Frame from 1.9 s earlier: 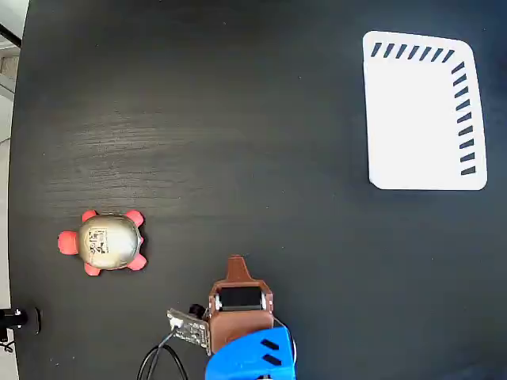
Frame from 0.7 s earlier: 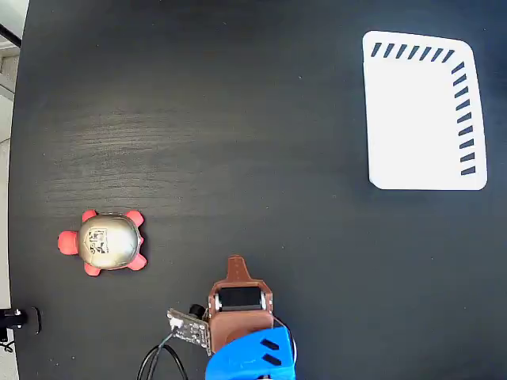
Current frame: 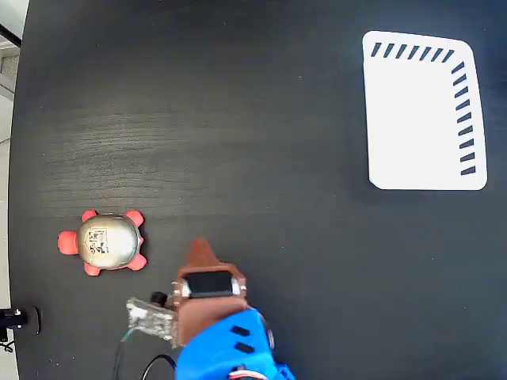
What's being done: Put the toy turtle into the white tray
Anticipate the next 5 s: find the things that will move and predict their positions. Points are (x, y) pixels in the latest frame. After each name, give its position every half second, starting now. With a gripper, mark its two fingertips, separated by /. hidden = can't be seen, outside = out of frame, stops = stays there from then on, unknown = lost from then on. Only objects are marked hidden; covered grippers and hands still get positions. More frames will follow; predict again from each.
red toy turtle with gold shell: (105, 242) (105, 242) (105, 242) (105, 242) (105, 242) (105, 242) (105, 242) (105, 242) (105, 244) (105, 250) (129, 222)
brown gripper on blue arm: (199, 239)/(201, 246) (137, 255)/(141, 262) (103, 258)/(107, 266) (92, 243)/(97, 270) (93, 205)/(103, 282) (99, 202)/(109, 281) (100, 201)/(111, 280) (104, 204)/(112, 279) (108, 211)/(112, 278) (109, 222)/(112, 278) (134, 194)/(135, 253)

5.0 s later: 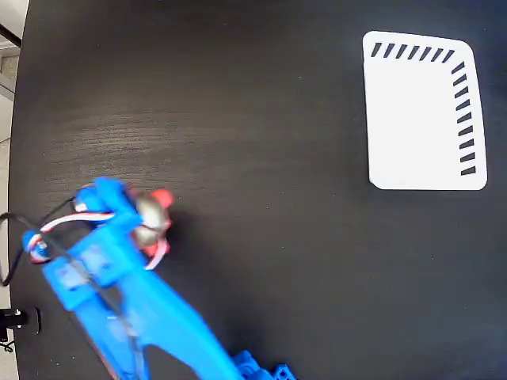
red toy turtle with gold shell: (129, 222) (222, 149) (365, 114) (405, 107) (419, 107) (421, 118) (422, 147) stops
brown gripper on blue arm: (134, 194)/(135, 253) (240, 117)/(228, 181) (395, 92)/(365, 147) (433, 91)/(401, 139) (443, 94)/(411, 138) (452, 87)/(410, 139) (435, 86)/(397, 138) (361, 80)/(341, 130) (262, 126)/(257, 157) (213, 202)/(215, 212) (233, 241)/(234, 249)

